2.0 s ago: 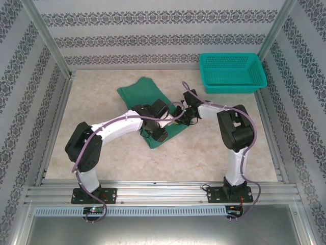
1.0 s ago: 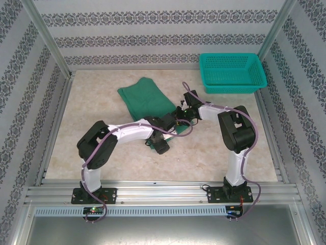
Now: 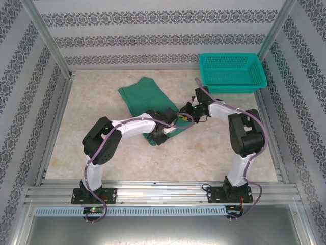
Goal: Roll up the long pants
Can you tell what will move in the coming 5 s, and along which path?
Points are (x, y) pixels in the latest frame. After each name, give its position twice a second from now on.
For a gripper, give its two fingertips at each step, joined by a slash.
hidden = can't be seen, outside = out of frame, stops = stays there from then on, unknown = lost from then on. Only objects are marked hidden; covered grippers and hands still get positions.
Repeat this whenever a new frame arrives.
green long pants: (154, 110) (158, 117) (157, 114) (157, 115) (156, 114) (155, 113) (152, 112) (151, 110) (151, 109) (151, 109) (156, 115)
robot's left gripper: (158, 139)/(159, 140) (168, 142)/(168, 143) (162, 129)/(163, 129) (156, 133)/(156, 133) (155, 134)/(157, 133) (149, 123)/(154, 124) (151, 129)/(155, 131) (150, 126)/(159, 135) (148, 121)/(157, 136) (151, 126)/(155, 132) (157, 132)/(159, 134)
robot's right gripper: (179, 115)/(182, 117) (186, 107)/(190, 110) (188, 106)/(192, 109) (183, 109)/(184, 111) (176, 113)/(177, 114) (171, 110)/(172, 111) (170, 110)/(171, 111) (170, 110)/(171, 111) (170, 110)/(170, 111) (170, 110)/(170, 111) (181, 103)/(183, 106)

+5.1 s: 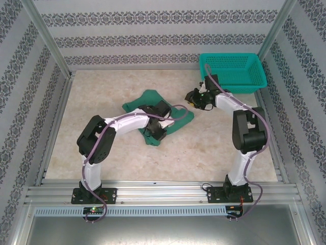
green long pants: (157, 116) (156, 118) (154, 118) (152, 118) (150, 117) (149, 115) (147, 113) (146, 111) stops
robot's left gripper: (159, 135)/(161, 137) (162, 131)/(164, 131) (160, 133)/(162, 132) (157, 133)/(158, 131) (151, 128)/(156, 127) (164, 130)/(167, 131) (150, 130)/(154, 131) (150, 128)/(150, 128) (150, 122)/(163, 124) (143, 122)/(148, 123) (142, 120)/(143, 120)
robot's right gripper: (185, 100)/(188, 103) (184, 102)/(187, 105) (175, 106)/(177, 108) (163, 111)/(166, 113) (158, 114)/(160, 115) stops

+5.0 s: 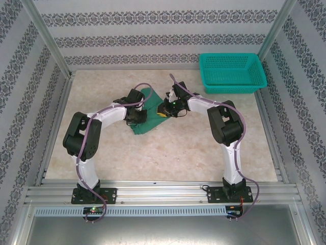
green long pants: (146, 110) (146, 111) (145, 110) (146, 110) (149, 108) (153, 113) (158, 118) (161, 121) (159, 120) (156, 118) (155, 117)
robot's left gripper: (142, 120)/(143, 120) (125, 114)/(137, 116) (142, 122)/(152, 131) (144, 122)/(153, 133) (143, 117)/(149, 123) (148, 119)/(150, 121) (161, 130)/(163, 131) (165, 131)/(167, 130) (164, 127)/(165, 125) (163, 126)/(164, 124) (160, 125)/(163, 122)
robot's right gripper: (158, 113)/(159, 114) (159, 113)/(160, 114) (159, 114)/(160, 115) (159, 114)/(160, 115) (162, 112)/(163, 113) (174, 111)/(176, 113) (182, 110)/(185, 113) (186, 105)/(190, 109) (170, 109)/(180, 116) (162, 113)/(171, 120) (165, 116)/(167, 117)

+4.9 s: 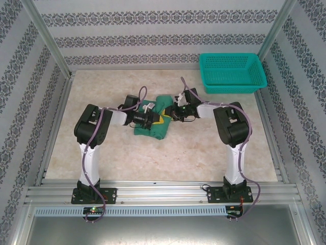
green long pants: (154, 117) (159, 118) (160, 118) (161, 117) (163, 116) (163, 115) (164, 114) (164, 112) (160, 109) (155, 104) (153, 103)
robot's left gripper: (161, 125)/(163, 122) (154, 119)/(163, 123) (161, 125)/(169, 134) (160, 124)/(166, 132) (165, 128)/(166, 130) (162, 122)/(169, 130) (160, 120)/(169, 131) (158, 118)/(167, 129) (162, 118)/(171, 129) (166, 123)/(167, 124) (150, 116)/(151, 117)
robot's right gripper: (164, 115)/(165, 116) (168, 118)/(170, 120) (167, 118)/(169, 120) (168, 118)/(170, 120) (171, 117)/(173, 120) (172, 115)/(174, 117) (172, 113)/(175, 115) (173, 112)/(175, 114) (176, 111)/(178, 114) (176, 108)/(181, 114) (176, 98)/(184, 107)

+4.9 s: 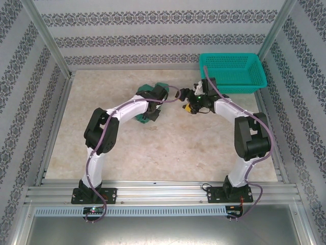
green long pants: (151, 101) (161, 112) (170, 121) (168, 121) (167, 121) (167, 121) (163, 120) (162, 118) (181, 89) (207, 62) (232, 56)
robot's left gripper: (148, 115)/(150, 116) (163, 126)/(165, 127) (168, 131)/(169, 131) (166, 125)/(166, 125) (162, 133)/(163, 132) (163, 133)/(164, 132) (164, 131)/(164, 130) (160, 126)/(163, 124) (148, 121)/(151, 121) (151, 126)/(153, 126) (151, 126)/(154, 126)
robot's right gripper: (175, 98)/(183, 107) (176, 100)/(184, 109) (181, 99)/(189, 108) (180, 109)/(188, 118) (167, 113)/(177, 122) (161, 118)/(174, 123) (162, 121)/(166, 123) (163, 119)/(166, 120) (173, 104)/(177, 106) (205, 57)/(208, 60) (231, 51)/(232, 56)

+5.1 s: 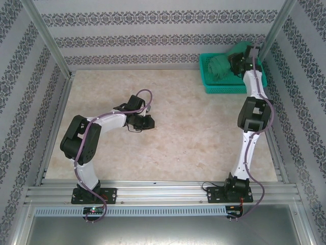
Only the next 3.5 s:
green long pants: (232, 61) (227, 76) stops
robot's left gripper: (152, 127)/(154, 126) (151, 124)/(155, 124) (135, 111)/(142, 111) (97, 110)/(104, 110) (89, 119)/(107, 117) (97, 114)/(115, 115) stops
robot's right gripper: (230, 58)/(231, 63) (229, 66)/(231, 81) (208, 58)/(222, 69) (181, 100)/(199, 99) (187, 111)/(205, 107) (211, 110)/(230, 110) (212, 113)/(229, 113) (211, 112)/(228, 112)

